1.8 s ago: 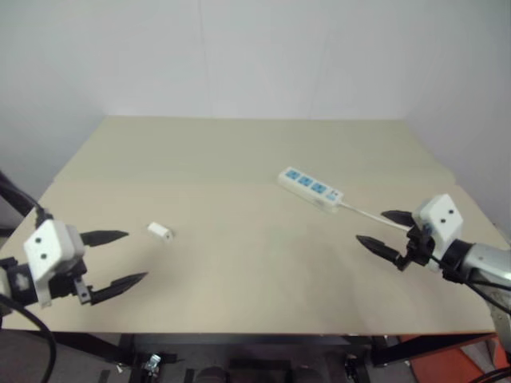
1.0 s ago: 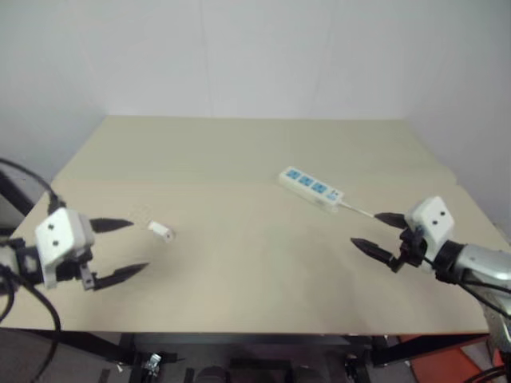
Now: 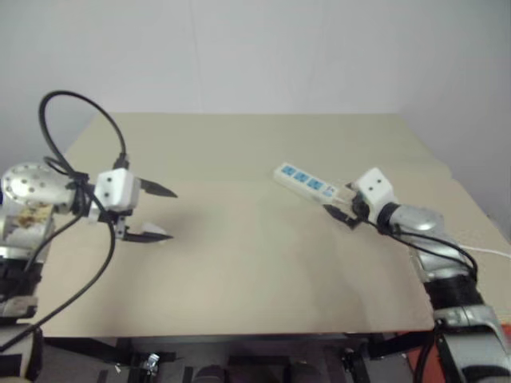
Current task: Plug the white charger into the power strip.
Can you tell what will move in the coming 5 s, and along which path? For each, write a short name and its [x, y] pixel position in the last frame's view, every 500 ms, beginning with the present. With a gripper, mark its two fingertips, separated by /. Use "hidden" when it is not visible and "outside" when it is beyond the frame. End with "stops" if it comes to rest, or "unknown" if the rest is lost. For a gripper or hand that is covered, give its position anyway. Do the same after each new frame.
white charger: [155, 233] [150, 234] [146, 235] [146, 235] [146, 235] [146, 235] [151, 234] [152, 234] [152, 234] [152, 234] [144, 237]
white power strip with blue sockets: [306, 184] [302, 183] [300, 182] [301, 181] [296, 193] [289, 215] [292, 218] [295, 219] [294, 219] [291, 219] [281, 223]
left gripper: [178, 196]/[174, 237] [197, 192]/[194, 232] [213, 189]/[211, 229] [213, 193]/[211, 232] [212, 195]/[210, 234] [212, 197]/[210, 236] [210, 200]/[210, 239] [215, 201]/[216, 241] [216, 203]/[217, 243] [214, 206]/[216, 245] [205, 205]/[204, 244]
right gripper: [343, 185]/[323, 205] [338, 189]/[321, 206] [333, 194]/[321, 207] [329, 199]/[323, 205] [325, 213]/[322, 217] [325, 235]/[321, 241] [337, 222]/[322, 240] [319, 218]/[298, 232] [318, 219]/[298, 233] [315, 222]/[292, 238] [306, 224]/[286, 240]

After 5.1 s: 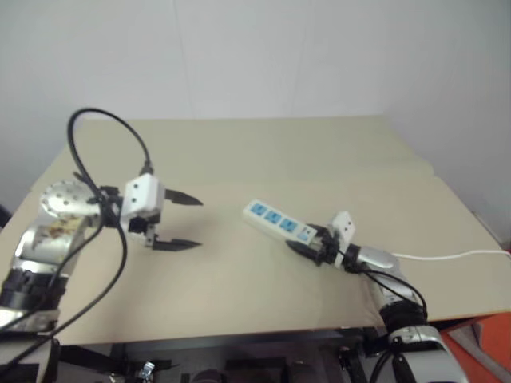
white charger: [143, 238] [144, 238] [143, 238] [142, 238] [144, 239] [149, 239] [156, 239] [176, 233] [206, 218] [242, 212] [266, 223]
white power strip with blue sockets: [279, 224] [260, 255] [259, 256] [258, 256] [258, 256] [260, 256] [262, 255] [260, 256] [255, 259] stops
left gripper: [204, 204]/[202, 244] [171, 208]/[155, 244] [166, 215]/[135, 249] [165, 221]/[127, 253] [169, 225]/[138, 254] [169, 228]/[144, 254] [165, 235]/[151, 250] [185, 230]/[177, 243] [216, 212]/[213, 227] [252, 203]/[255, 218] [274, 214]/[279, 227]
right gripper: [304, 224]/[285, 241] [285, 240]/[278, 269] [283, 241]/[278, 269] [283, 241]/[277, 270] [284, 242]/[278, 271] [286, 242]/[279, 271] [287, 242]/[281, 271] [286, 242]/[279, 271] [280, 243]/[274, 273] [277, 243]/[274, 273] [276, 247]/[273, 278]

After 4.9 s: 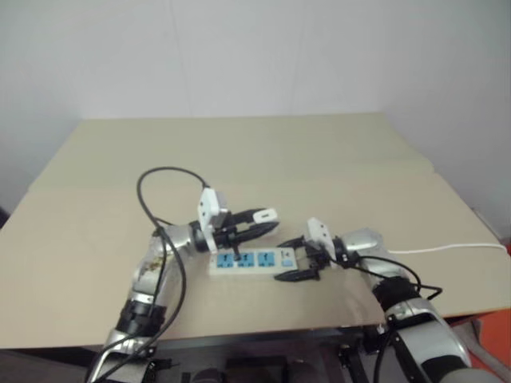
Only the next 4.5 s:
white charger: [266, 219] [265, 238] [267, 252] [268, 254] [265, 259] [264, 261] [262, 262] [262, 263] [269, 260] [273, 258]
left gripper: [274, 210]/[279, 223] [273, 229]/[278, 243] [275, 243]/[278, 258] [276, 245]/[279, 260] [272, 250]/[275, 266] [270, 252]/[273, 267] [264, 254]/[267, 273] [256, 255]/[258, 284] [223, 244]/[225, 281] [173, 239]/[176, 278]
right gripper: [276, 247]/[273, 278] [275, 247]/[272, 278] [275, 247]/[271, 278] [275, 247]/[272, 278] [273, 249]/[270, 280] [272, 250]/[269, 281] [270, 251]/[267, 282] [271, 251]/[268, 284] [299, 239]/[297, 272] [340, 234]/[336, 267]

